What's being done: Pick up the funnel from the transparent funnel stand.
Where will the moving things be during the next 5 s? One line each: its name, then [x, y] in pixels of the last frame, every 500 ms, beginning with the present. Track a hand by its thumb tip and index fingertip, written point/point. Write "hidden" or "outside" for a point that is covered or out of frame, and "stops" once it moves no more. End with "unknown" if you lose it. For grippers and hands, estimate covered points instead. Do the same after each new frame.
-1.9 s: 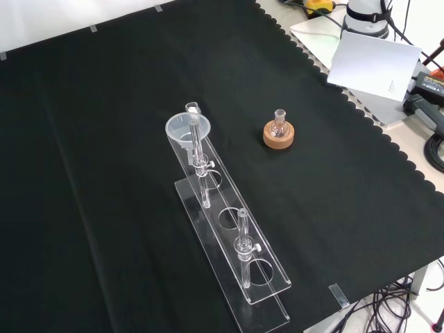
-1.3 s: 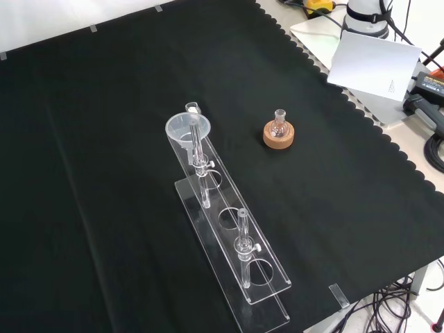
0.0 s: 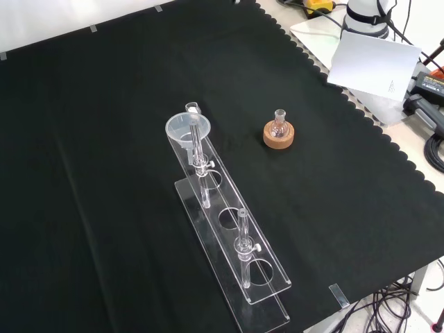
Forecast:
white five-fingered robot hand: [237, 3]/[150, 0] [242, 29]/[153, 15] [239, 50]/[153, 37] [239, 58]/[152, 42] [237, 82]/[152, 75] [228, 96]/[146, 95] [226, 108]/[146, 113] [227, 117]/[146, 126] [229, 121]/[148, 133] [228, 125]/[150, 137] [227, 130]/[151, 141]

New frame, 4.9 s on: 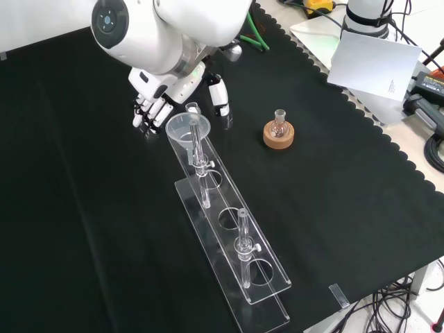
translucent plastic funnel: [188, 131] [188, 131] [188, 131] [188, 131] [188, 131] [189, 130] [189, 129] [189, 127] [188, 121] [188, 110] [188, 97]
white five-fingered robot hand: [227, 129]/[151, 141] [227, 132]/[151, 143] [227, 135]/[152, 146] [227, 137]/[153, 148] [226, 138]/[155, 149] [224, 137]/[156, 145] [221, 136]/[158, 142] [220, 134]/[158, 139] [219, 129]/[157, 133] [221, 120]/[157, 122] [221, 110]/[156, 111]

